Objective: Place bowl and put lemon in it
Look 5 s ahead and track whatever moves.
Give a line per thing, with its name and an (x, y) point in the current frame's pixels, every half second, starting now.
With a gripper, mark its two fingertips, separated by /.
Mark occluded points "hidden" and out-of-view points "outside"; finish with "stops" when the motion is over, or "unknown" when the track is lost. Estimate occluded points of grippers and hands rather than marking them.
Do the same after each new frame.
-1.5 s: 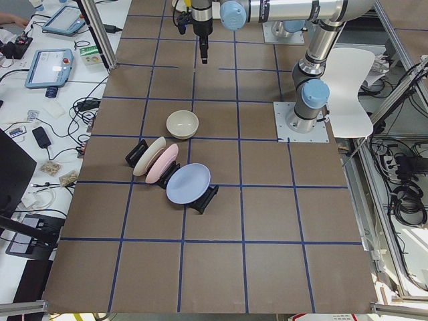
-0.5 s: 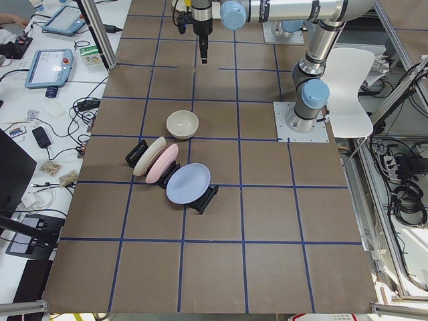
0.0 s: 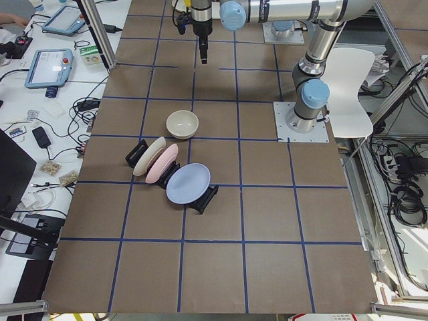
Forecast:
robot's left gripper: (205, 64)/(205, 51) (204, 66)/(204, 53) (203, 68)/(203, 55) (197, 75)/(196, 61) (194, 86)/(192, 72) (194, 94)/(192, 79) (192, 100)/(191, 85) (186, 109)/(185, 93) (182, 127)/(180, 111) (177, 141)/(175, 125) (177, 144)/(175, 128)
robot's right gripper: outside outside (191, 6)/outside (192, 7)/(191, 3) (192, 0)/outside outside outside (193, 3)/outside (194, 9)/(195, 3) stops

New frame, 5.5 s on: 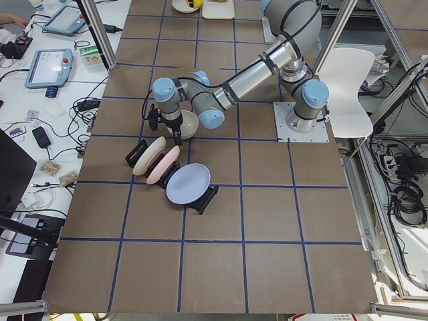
cream bowl: (183, 124) (182, 124) (181, 123) (176, 116) (174, 94) (174, 72) (185, 66) (195, 61) stops
robot's left gripper: (180, 144)/(178, 128) (182, 144)/(180, 129) (182, 139)/(181, 136) (178, 129)/(178, 129) (174, 103)/(174, 103) (179, 77)/(179, 77) (192, 69)/(192, 69) (198, 70)/(198, 70) (193, 71)/(192, 60) (182, 66)/(182, 54) (186, 66)/(185, 53)
robot's right gripper: (193, 9)/(195, 3) (193, 9)/(195, 3) (193, 9)/(195, 3) (193, 9)/(195, 3) (193, 9)/(195, 3) (193, 9)/(195, 3) (193, 9)/(195, 3) (193, 9)/(195, 3) (193, 9)/(194, 3) (190, 22)/(191, 16) (190, 47)/(192, 41)

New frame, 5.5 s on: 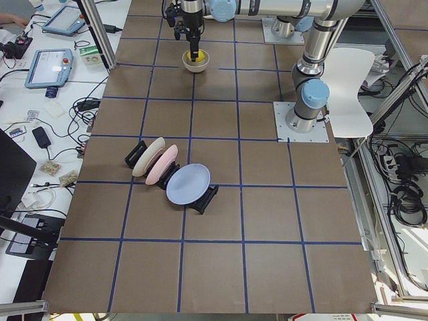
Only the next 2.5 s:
robot's right gripper: (195, 61)/(195, 55) (196, 66)/(196, 60) (194, 59)/(195, 49) (202, 19)/(203, 9) outside outside

